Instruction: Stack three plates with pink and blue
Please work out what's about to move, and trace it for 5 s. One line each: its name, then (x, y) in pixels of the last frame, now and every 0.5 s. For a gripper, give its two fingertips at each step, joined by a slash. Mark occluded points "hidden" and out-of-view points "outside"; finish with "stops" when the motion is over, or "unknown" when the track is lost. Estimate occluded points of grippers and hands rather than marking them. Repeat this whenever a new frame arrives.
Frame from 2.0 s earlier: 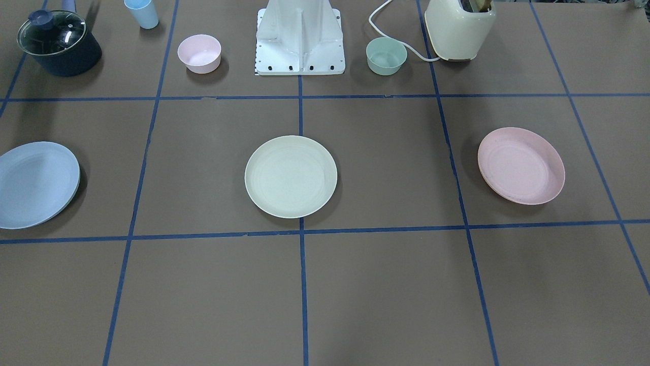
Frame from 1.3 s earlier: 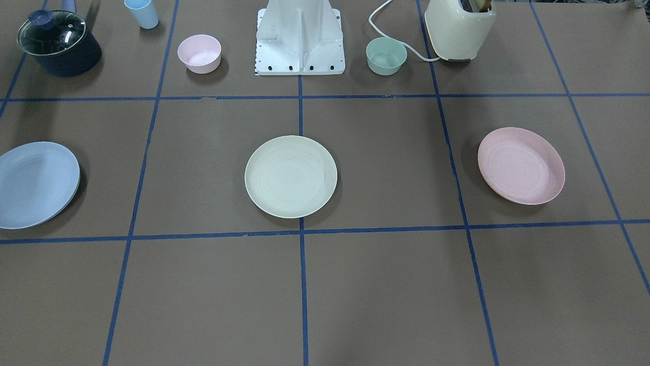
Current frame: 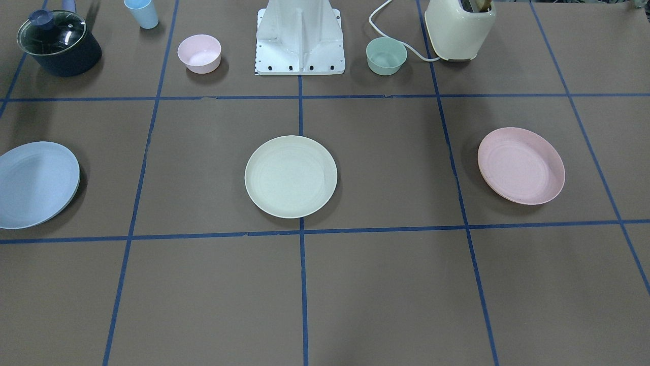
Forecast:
pink plate: (521, 166) (521, 166) (521, 166) (521, 166) (521, 166) (521, 166) (522, 161) (527, 146) (525, 137) (509, 145) (488, 149)
robot's left gripper: outside outside outside/(634, 150) (617, 162)/(586, 157) (586, 164)/(556, 160) (576, 165)/(550, 161) (561, 163)/(541, 160) (554, 150)/(551, 149) (572, 135)/(571, 134) (560, 146)/(559, 146) (528, 147)/(527, 147)

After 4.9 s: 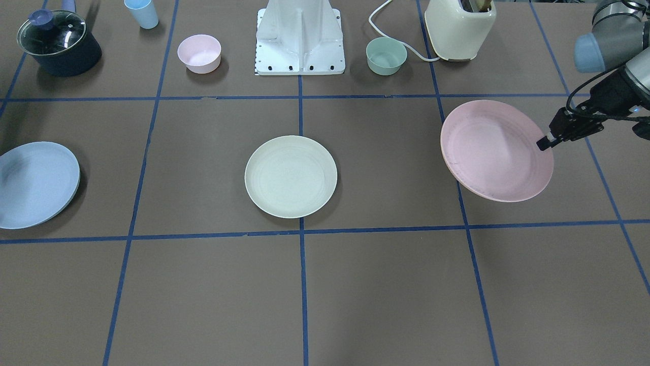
pink plate: (497, 150) (465, 146) (434, 142) (387, 154) (340, 165) (305, 164) (291, 164) (289, 170) (288, 176) stops
blue plate: (31, 185) (31, 185) (31, 185) (35, 185) (38, 186) (33, 179) (37, 175) (49, 176) (61, 177) (139, 176) (244, 176)
robot's left gripper: (541, 148)/(540, 148) (497, 143)/(496, 142) (481, 140)/(479, 139) (445, 141)/(443, 141) (384, 154)/(382, 154) (349, 149)/(347, 149) (333, 158)/(331, 158) (333, 164)/(330, 164) (351, 162)/(330, 162) (411, 161)/(377, 156) (462, 153)/(427, 146)
robot's right gripper: outside outside outside outside outside outside outside outside outside (92, 182)/(91, 182) (195, 175)/(193, 175)

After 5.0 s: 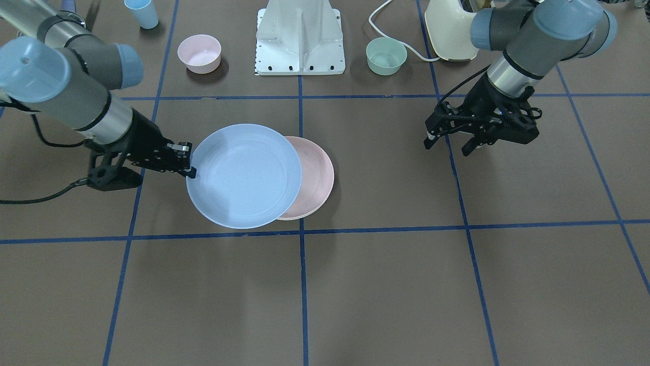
blue plate: (244, 176) (259, 175) (274, 174) (286, 173) stops
robot's left gripper: (462, 153)/(427, 146) (478, 155)/(443, 147) (479, 156)/(444, 149) (480, 157)/(444, 150) (506, 159)/(470, 151) (621, 158)/(577, 150) outside outside outside outside outside
robot's right gripper: (195, 175)/(193, 175) (241, 159)/(239, 160) (243, 165)/(242, 165) (252, 166)/(241, 168) (222, 180)/(184, 185) (91, 175)/(42, 186) outside outside outside stops

